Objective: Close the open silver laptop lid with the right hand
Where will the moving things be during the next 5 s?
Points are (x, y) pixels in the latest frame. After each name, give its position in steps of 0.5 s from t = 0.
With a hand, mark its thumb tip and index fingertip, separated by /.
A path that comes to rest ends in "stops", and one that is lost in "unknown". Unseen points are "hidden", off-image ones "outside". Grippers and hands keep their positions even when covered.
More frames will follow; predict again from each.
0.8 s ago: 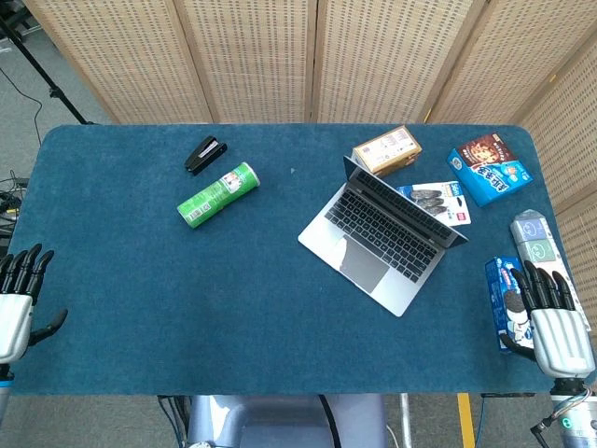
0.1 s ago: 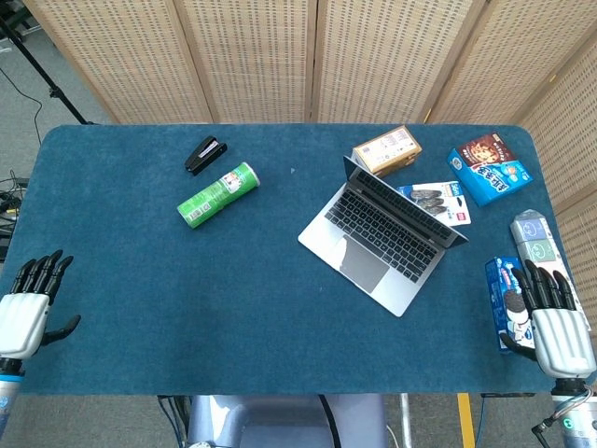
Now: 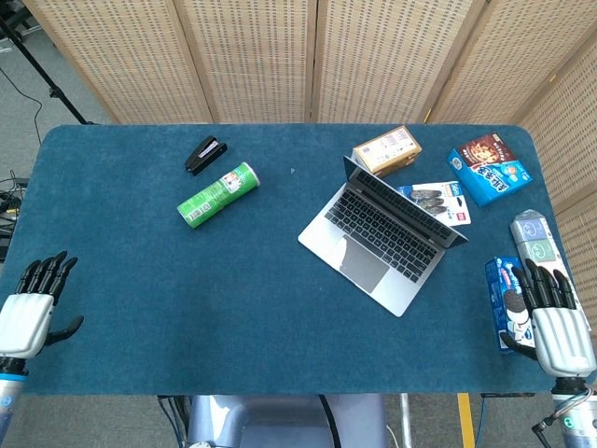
silver laptop: (381, 237) (381, 237) (381, 237) (381, 237) (381, 237) (381, 237) (381, 237) (380, 237) (379, 240) (375, 245) (374, 248)
left robot hand: (82, 317)/(76, 259) (84, 318)/(79, 259) (85, 318)/(80, 259) (89, 319)/(86, 260) (93, 321)/(92, 263) (98, 324)/(100, 266) (103, 327)/(106, 269) (107, 329)/(111, 271) (109, 331)/(113, 273) (111, 332)/(116, 274) (113, 334)/(119, 276)
right robot hand: (501, 334)/(514, 268) (480, 325)/(485, 259) (452, 318)/(448, 252) (409, 304)/(403, 243) (391, 275)/(381, 211) (389, 258)/(379, 192) (387, 245)/(379, 178) (390, 247)/(384, 184) (392, 258)/(389, 195) (393, 271)/(390, 211) (394, 284)/(391, 226)

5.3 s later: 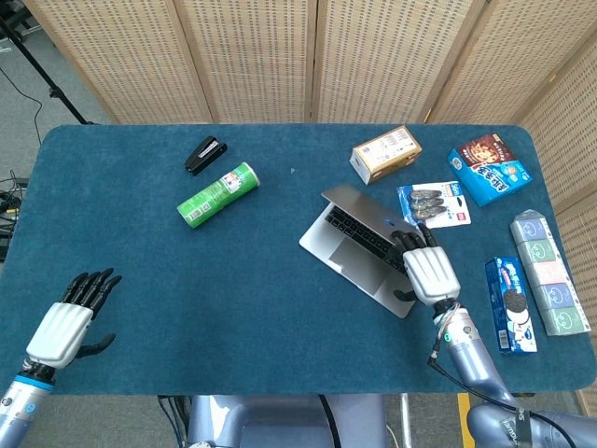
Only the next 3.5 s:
right robot hand: (395, 292)/(392, 234) (394, 303)/(392, 244) (393, 317)/(390, 259) (391, 330)/(387, 273) (389, 338)/(381, 282) (387, 343)/(374, 288) (386, 345)/(373, 288) (393, 325)/(383, 264)

